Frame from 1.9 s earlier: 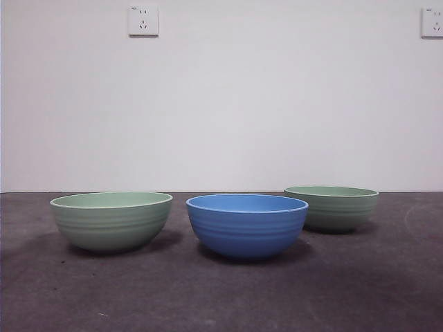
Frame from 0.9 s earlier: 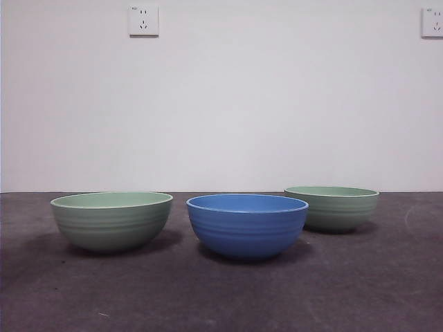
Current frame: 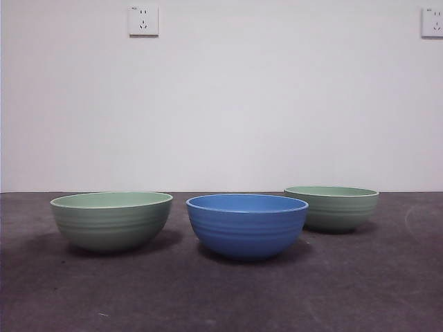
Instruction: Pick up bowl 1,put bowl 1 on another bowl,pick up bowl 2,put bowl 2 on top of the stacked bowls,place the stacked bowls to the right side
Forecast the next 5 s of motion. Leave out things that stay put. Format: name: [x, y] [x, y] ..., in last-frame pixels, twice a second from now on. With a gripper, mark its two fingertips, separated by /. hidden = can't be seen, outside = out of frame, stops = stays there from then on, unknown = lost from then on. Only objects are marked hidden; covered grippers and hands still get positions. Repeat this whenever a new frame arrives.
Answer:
green bowl: [332, 210] [332, 210] [332, 210] [332, 210] [332, 210] [332, 209] [327, 200] [288, 156] [256, 176] [247, 208] [248, 212]
right gripper: outside outside [371, 51]/[435, 66] [342, 140]/[406, 154] [343, 184]/[394, 193] [366, 199]/[390, 203] [366, 190]/[373, 189] [330, 144]/[341, 145] [298, 158]/[308, 159] [277, 187]/[299, 188] [293, 95]/[334, 102]

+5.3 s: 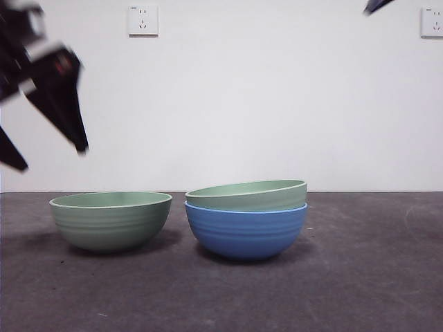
green bowl: [248, 212] [248, 212] [248, 212] [248, 212] [248, 212] [248, 212] [248, 212] [248, 212] [247, 211] [251, 201] [292, 183]
green bowl: [111, 221] [111, 221] [112, 216] [172, 156] [239, 168] [247, 193] [247, 194] [247, 194] [246, 194] [250, 185] [291, 168]
blue bowl: [247, 226] [247, 226] [247, 226] [247, 226] [247, 226] [247, 226] [247, 226] [247, 226] [246, 226] [250, 217] [292, 196]
left gripper: [26, 170]/[84, 152] [38, 216]/[85, 209] [66, 210]/[71, 209] [126, 150]/[131, 149] [190, 165]/[195, 164] [183, 144]/[199, 136] [152, 41]/[192, 19] outside outside outside outside
right gripper: [315, 0]/[365, 13] outside outside outside outside outside [315, 28]/[379, 60] [262, 180]/[327, 200] [271, 211]/[324, 231] [287, 197]/[308, 205] [327, 177]/[345, 184]

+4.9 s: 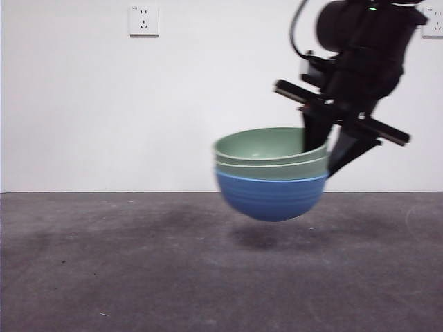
green bowl: [271, 177] [344, 197] [350, 200] stops
green bowl: [271, 162] [344, 182] [350, 187] stops
blue bowl: [271, 191] [344, 210] [351, 212] stops
right gripper: [307, 170]/[326, 178] [378, 196]/[395, 201] [378, 199]/[401, 211] [376, 161]/[410, 172] [420, 69]/[442, 81] [441, 24]/[442, 35] stops

